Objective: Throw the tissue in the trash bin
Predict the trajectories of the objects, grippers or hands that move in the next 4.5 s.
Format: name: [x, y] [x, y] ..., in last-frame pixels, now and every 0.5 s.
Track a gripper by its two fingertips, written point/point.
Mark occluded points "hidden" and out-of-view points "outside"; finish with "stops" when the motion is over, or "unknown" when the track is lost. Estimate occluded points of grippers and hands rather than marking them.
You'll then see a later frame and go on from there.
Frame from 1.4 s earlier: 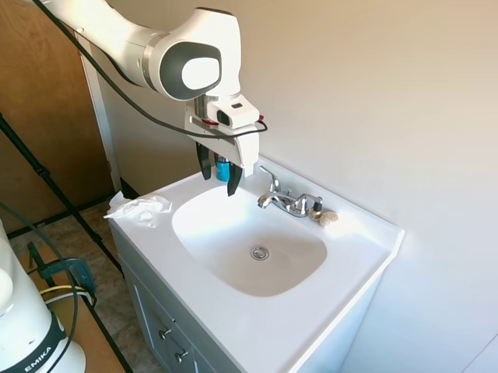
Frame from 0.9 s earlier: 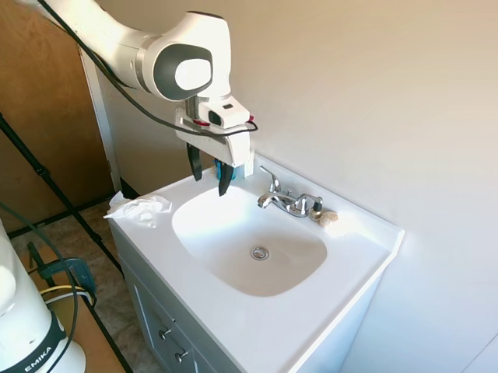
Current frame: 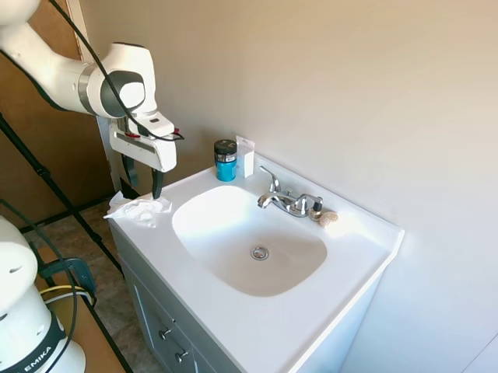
crumpled white tissue: [139, 209] [139, 209] [139, 210] [138, 208] [140, 205] [144, 200] [146, 169] [142, 159] [144, 162] hidden
gripper: [158, 195]/[138, 184] [146, 207]/[127, 195] [148, 215]/[129, 202] [148, 212]/[133, 202] [144, 208]/[138, 204] [145, 201]/[145, 201] [146, 161]/[146, 161] [143, 149]/[143, 149] [146, 160]/[146, 160] [147, 164]/[145, 163]

